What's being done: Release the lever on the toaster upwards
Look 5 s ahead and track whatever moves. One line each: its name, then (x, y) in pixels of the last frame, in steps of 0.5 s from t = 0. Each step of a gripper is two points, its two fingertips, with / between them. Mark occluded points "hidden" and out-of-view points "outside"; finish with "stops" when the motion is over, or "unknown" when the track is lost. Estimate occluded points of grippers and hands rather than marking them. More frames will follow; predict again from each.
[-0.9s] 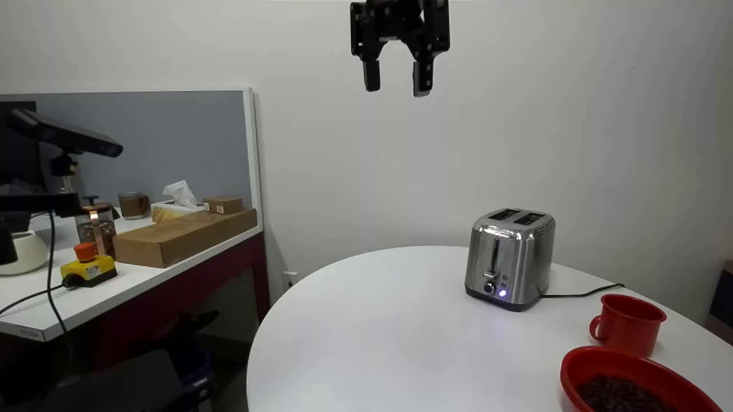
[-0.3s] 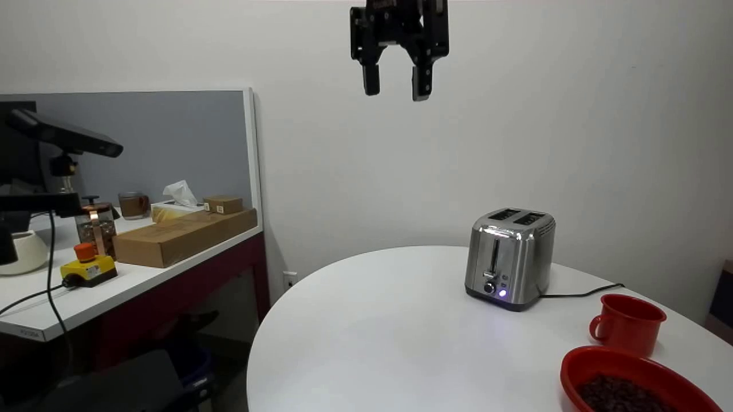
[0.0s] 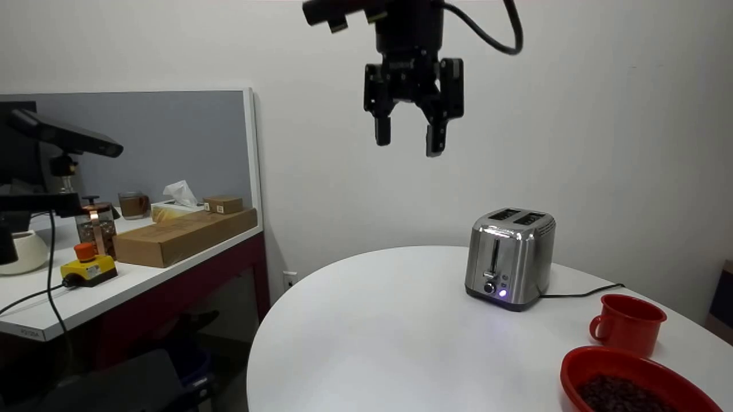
gripper: (434, 155)/(388, 146) (516, 259)/(454, 248) (548, 306)/(486, 296) (530, 319)/(477, 307) (535, 322)/(486, 310) (540, 312)/(494, 301) (542, 309)/(499, 298) (543, 308)/(502, 296) (524, 316)/(485, 298) (505, 298)/(467, 274) (484, 279)/(439, 258)

